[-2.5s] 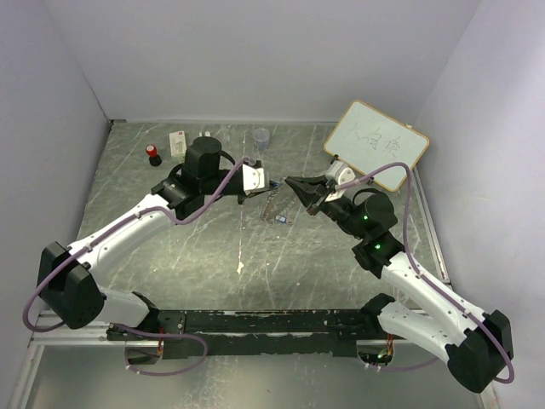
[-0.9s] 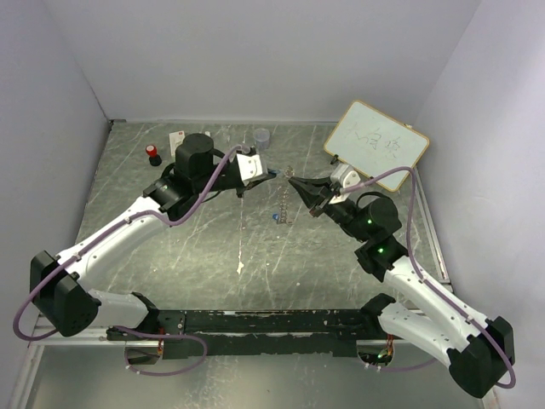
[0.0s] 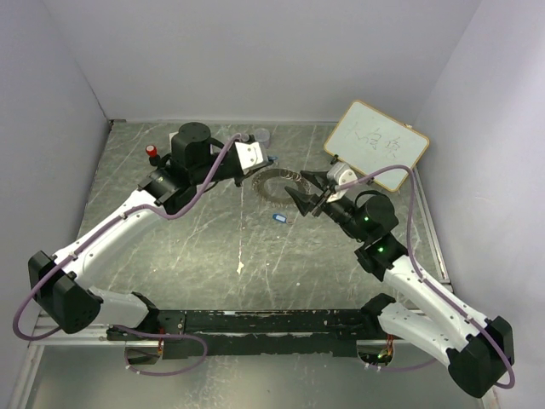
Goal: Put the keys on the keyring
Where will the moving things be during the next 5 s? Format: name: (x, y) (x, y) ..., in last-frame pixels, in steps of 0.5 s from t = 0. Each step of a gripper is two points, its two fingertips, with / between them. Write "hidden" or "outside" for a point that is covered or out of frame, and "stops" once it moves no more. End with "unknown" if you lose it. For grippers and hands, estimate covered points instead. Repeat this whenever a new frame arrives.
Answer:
large metal keyring: (279, 186) (279, 187) (279, 188) (279, 190) (279, 191) (279, 192) (279, 194) (279, 195) stops
blue-headed key: (272, 159) (273, 161) (274, 162) (275, 164) (275, 165) (276, 167) (277, 169) (277, 170) (278, 172) stops
robot's left gripper: (272, 161)/(272, 161) (274, 165)/(274, 165) (275, 173)/(275, 173) (274, 181)/(274, 181) (274, 184)/(274, 184) (275, 186)/(275, 186) (275, 188)/(275, 188) (275, 188)/(275, 188) (275, 181)/(275, 181) stops
robot's right gripper: (286, 185)/(300, 171) (291, 185)/(305, 170) (293, 184)/(305, 170) (289, 188)/(297, 176) (283, 193)/(287, 184) (280, 193)/(283, 186) (277, 193)/(280, 187) (276, 191)/(276, 189) (280, 190)/(281, 188) (285, 187)/(285, 186) (286, 185)/(287, 184)

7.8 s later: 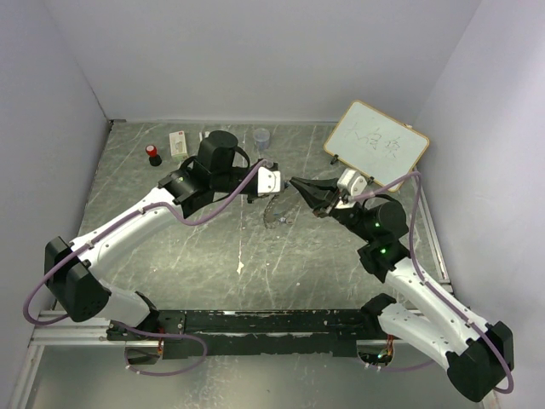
large metal keyring: (278, 206) (283, 206) (287, 204) (291, 200) (294, 197) (293, 195) (292, 194) (290, 196) (289, 197) stops
robot's left gripper: (289, 188)/(289, 188) (285, 183)/(285, 183) (284, 181)/(284, 181) (284, 183)/(284, 183) (290, 188)/(290, 188) (291, 189)/(291, 189) (289, 172)/(289, 172) (287, 171)/(287, 171) (284, 178)/(284, 178) stops
robot's right gripper: (291, 178)/(292, 177) (294, 176)/(295, 175) (296, 176)/(297, 175) (298, 174)/(299, 173) (296, 172)/(297, 171) (300, 170)/(301, 169) (307, 175)/(310, 172) (301, 181)/(312, 172) (304, 183)/(315, 173) (300, 179)/(312, 169) (297, 185)/(308, 173)

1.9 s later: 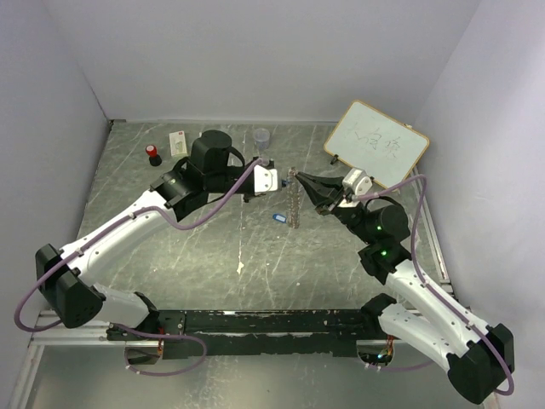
large metal keyring: (294, 198) (293, 195) (292, 194) (291, 195) (289, 197) (288, 198) (287, 200) (286, 202) (284, 203) stops
robot's left gripper: (286, 185)/(286, 185) (291, 191)/(291, 191) (290, 174)/(290, 174) (287, 171)/(287, 171) (285, 176)/(285, 176) (281, 178)/(281, 178) (281, 177)/(281, 177) (281, 178)/(281, 178) (280, 184)/(280, 184) stops
robot's right gripper: (297, 173)/(298, 172) (298, 170)/(299, 169) (307, 173)/(308, 171) (303, 180)/(312, 172) (302, 184)/(313, 174) (302, 178)/(314, 169) (298, 183)/(309, 172) (293, 190)/(303, 177) (289, 186)/(294, 177) (283, 191)/(287, 183) (282, 193)/(286, 185)

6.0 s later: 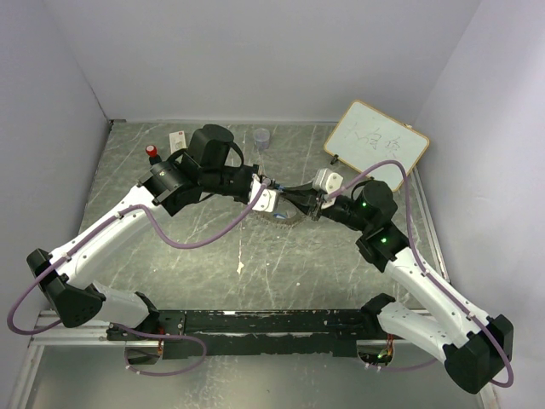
large metal keyring: (279, 210) (279, 208) (278, 207) (278, 205) (277, 204) (276, 202) (276, 201) (275, 199) (275, 198) stops
blue-headed key: (278, 187) (277, 186) (277, 184) (276, 182) (276, 180) (276, 178) (275, 176) (275, 175) (274, 173) stops
robot's left gripper: (279, 188)/(279, 188) (279, 186)/(279, 186) (274, 178)/(274, 178) (273, 176)/(273, 176) (272, 179)/(272, 179) (272, 174)/(272, 174) (274, 160)/(274, 160) (278, 160)/(278, 160) (280, 168)/(280, 168) (278, 172)/(278, 172) (275, 175)/(275, 175)
robot's right gripper: (280, 192)/(281, 189) (282, 190)/(283, 188) (288, 183)/(289, 181) (289, 178)/(290, 176) (289, 170)/(290, 169) (290, 169)/(291, 168) (298, 169)/(299, 169) (297, 175)/(310, 165) (306, 174)/(319, 165) (309, 177)/(322, 166) (297, 191)/(308, 177)

